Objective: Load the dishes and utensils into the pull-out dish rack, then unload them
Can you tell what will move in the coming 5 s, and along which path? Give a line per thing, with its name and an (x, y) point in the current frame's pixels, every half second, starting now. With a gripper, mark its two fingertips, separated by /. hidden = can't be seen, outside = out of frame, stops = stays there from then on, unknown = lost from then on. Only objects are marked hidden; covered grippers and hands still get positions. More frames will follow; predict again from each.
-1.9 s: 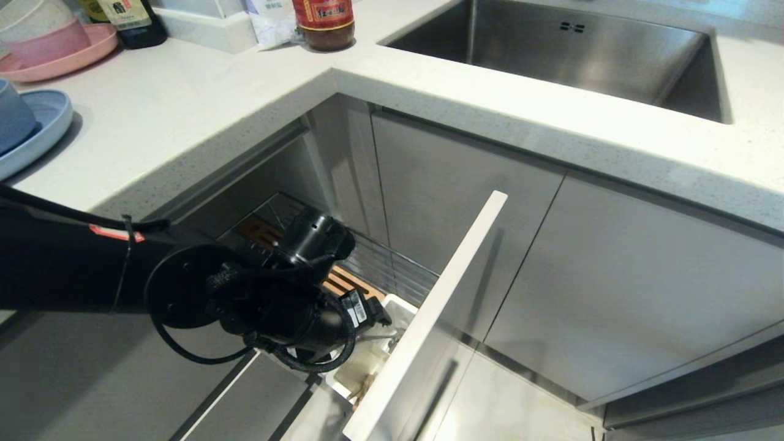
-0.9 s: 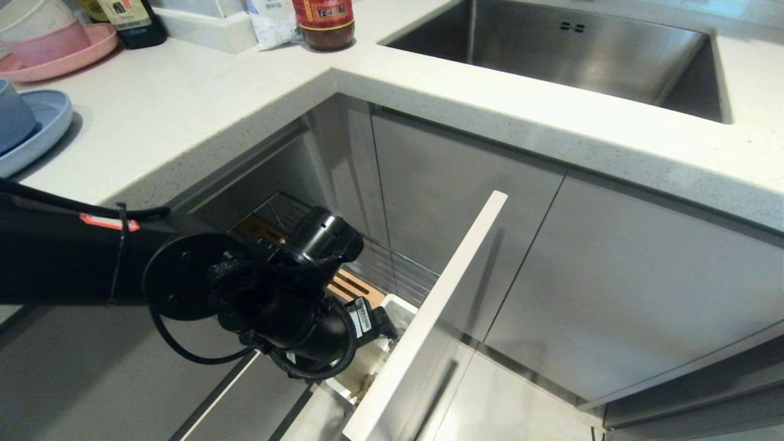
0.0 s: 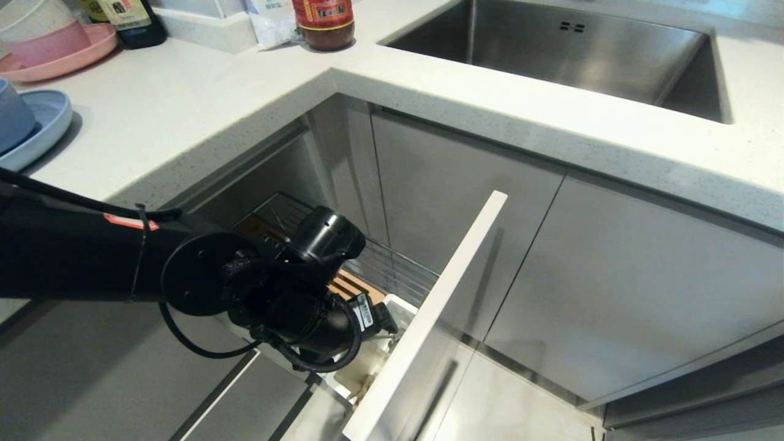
metal spoon: (385, 338) (385, 338) (385, 338) (385, 338) (385, 338) (385, 338) (385, 338) (385, 338) (385, 338) (382, 337) (372, 325)
robot's left gripper: (334, 360)/(397, 330) (343, 357)/(390, 336) (366, 347)/(367, 346) (359, 345)/(367, 341) (340, 352)/(383, 333) (336, 358)/(391, 333) (335, 356)/(395, 330) (337, 354)/(390, 331) (364, 342)/(367, 340) (363, 341)/(365, 339) (355, 317)/(356, 316)

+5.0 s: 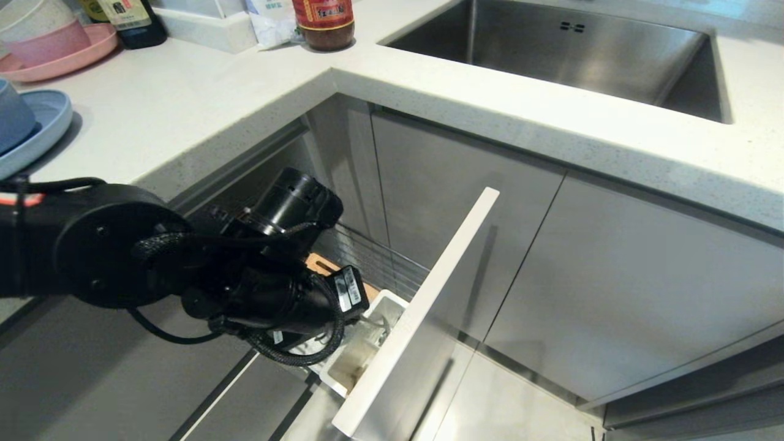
metal spoon: (372, 325) (363, 315) (347, 296) (324, 269) (265, 206) (159, 117) (65, 49) (12, 64) (3, 89) (5, 71) (8, 88)
robot's left gripper: (355, 317)/(356, 316) (345, 303)/(346, 302) (319, 284)/(320, 283) (293, 252)/(294, 251) (215, 187)/(217, 185) (32, 75)/(33, 73) outside outside outside outside outside

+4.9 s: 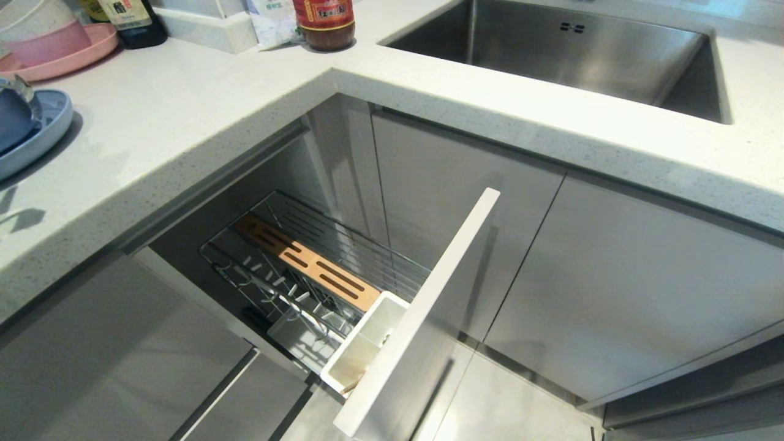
metal spoon: (7, 86) (10, 93) (15, 103) (21, 113) (26, 124) (27, 125) (27, 125) hidden hidden hidden hidden
robot's left gripper: outside outside outside outside outside outside outside (124, 94)/(125, 93) (274, 141)/(275, 140) (333, 189)/(334, 188) (400, 262)/(402, 262)

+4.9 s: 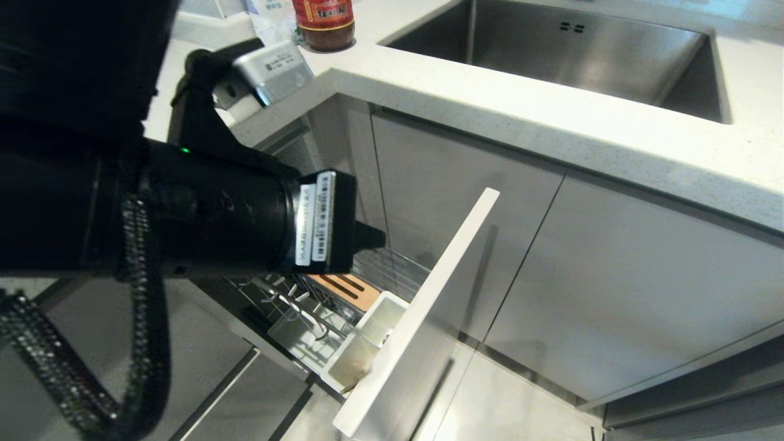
pull-out dish rack drawer with grey front: (359, 304) (357, 303) (355, 302) (346, 296) (325, 282) (305, 270) (288, 259) (271, 249) (259, 241) stops
robot's left gripper: (383, 241)/(384, 241) (430, 304)/(431, 305) (444, 341)/(445, 341) (417, 314)/(419, 315) (384, 284)/(385, 285) (355, 265)/(356, 266) (317, 238)/(318, 239) (270, 211)/(272, 211) (268, 215)/(269, 215) (266, 211)/(267, 211) (175, 100)/(177, 100)

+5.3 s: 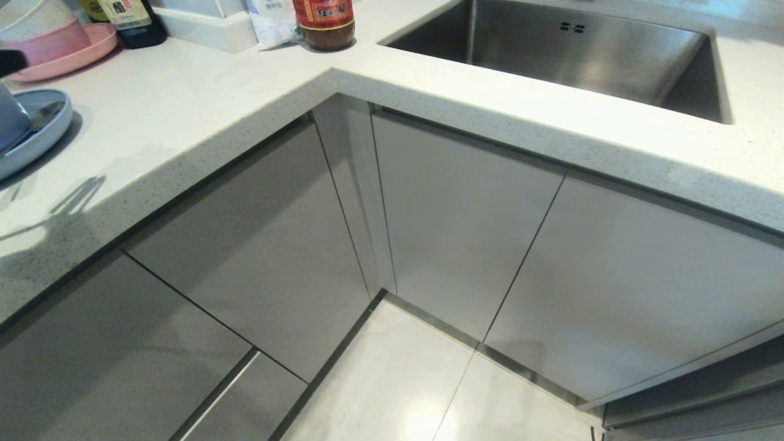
metal spoon: (27, 125) (27, 125) (27, 125) (27, 125) (27, 125) (27, 125) (38, 130) (71, 144) (119, 166) (156, 185) (186, 202)
pull-out dish rack drawer with grey front: (257, 240) (257, 240) (257, 240) (257, 240) (257, 240) (257, 240) (262, 243) (275, 253) (288, 273) (300, 291) (309, 309)

